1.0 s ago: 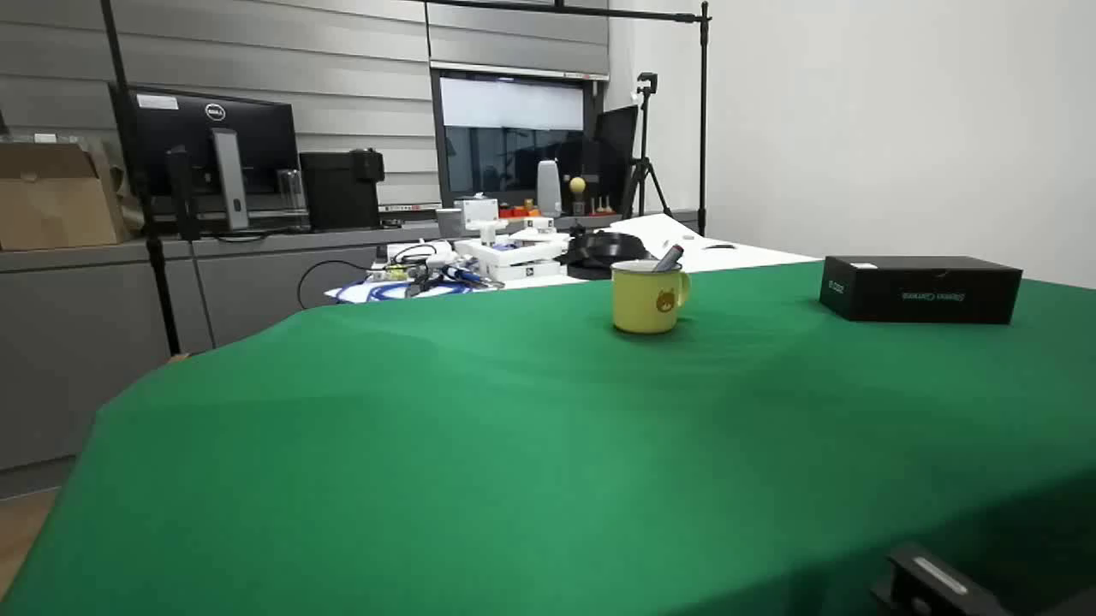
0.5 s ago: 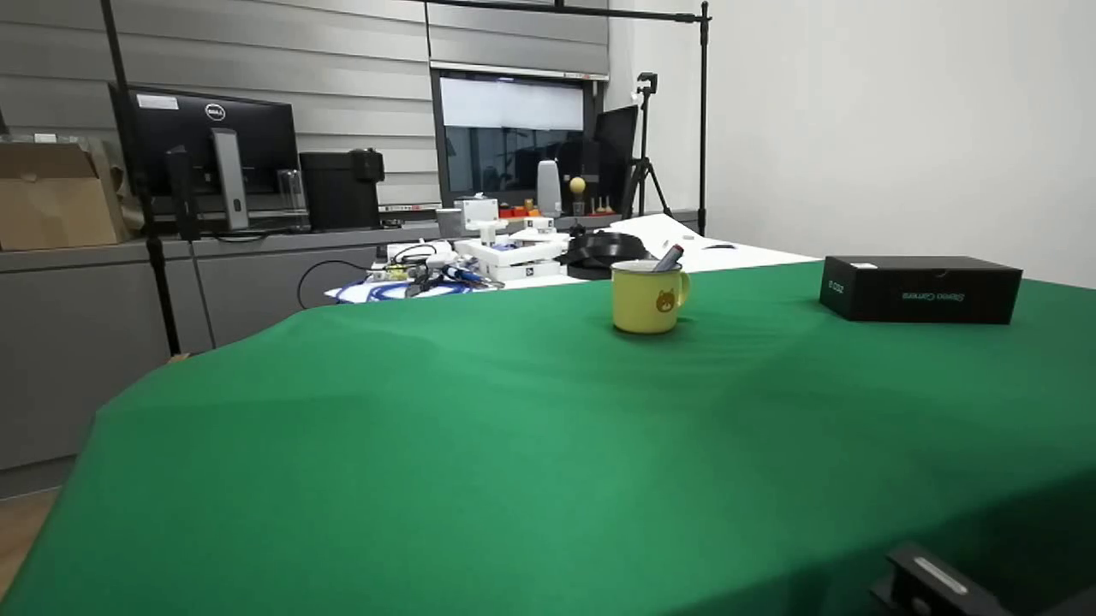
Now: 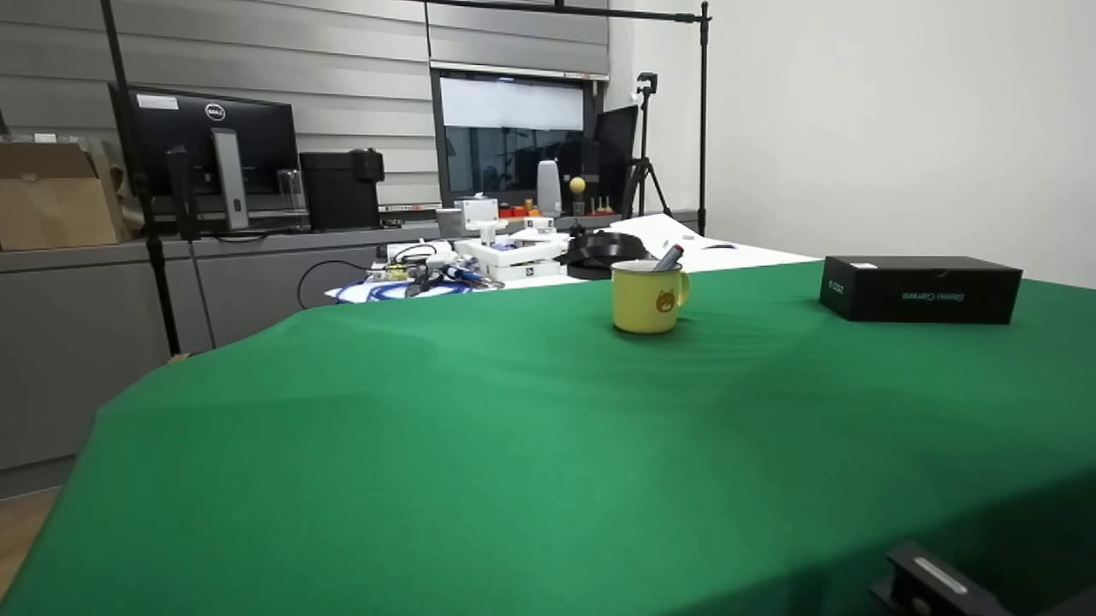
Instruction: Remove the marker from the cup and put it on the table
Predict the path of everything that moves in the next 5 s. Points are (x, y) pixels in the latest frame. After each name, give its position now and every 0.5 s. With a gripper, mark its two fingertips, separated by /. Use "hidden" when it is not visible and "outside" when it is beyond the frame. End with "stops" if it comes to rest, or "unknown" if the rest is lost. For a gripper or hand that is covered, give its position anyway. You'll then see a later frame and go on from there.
gripper: outside (975, 30)/(933, 11) (837, 107)/(785, 93) (762, 162)/(707, 134) (746, 181)/(691, 150) (747, 195)/(693, 163) (739, 234)/(688, 204) (720, 251)/(671, 220) (714, 259)/(668, 230) (696, 269)/(665, 250) (679, 267)/(667, 260)

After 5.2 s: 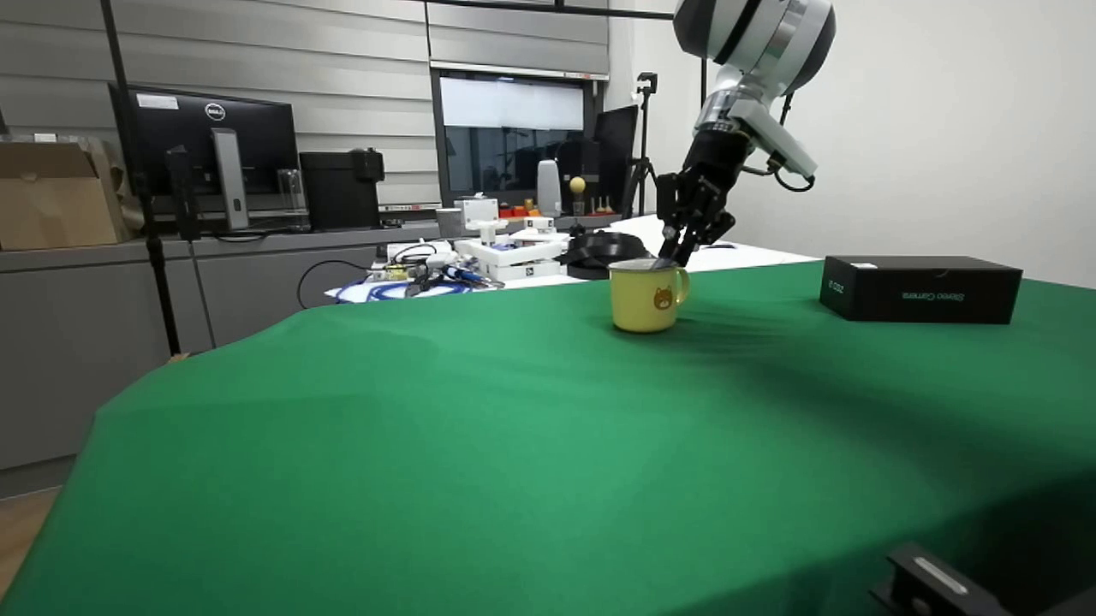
grey marker with red cap: (647, 284) (648, 284) (651, 279) (652, 268) (650, 224) (663, 197) (676, 212) (685, 242) (701, 263) (720, 279) (732, 283)
gripper: (679, 266)/(667, 259) (683, 266)/(670, 259) (686, 258)/(674, 252) (685, 245)/(674, 240) (682, 197)/(670, 191) (689, 167)/(677, 160) (705, 180)/(694, 176) (708, 219)/(698, 218) (724, 256)/(713, 256) (743, 283)/(732, 282) (749, 265)/(720, 264)

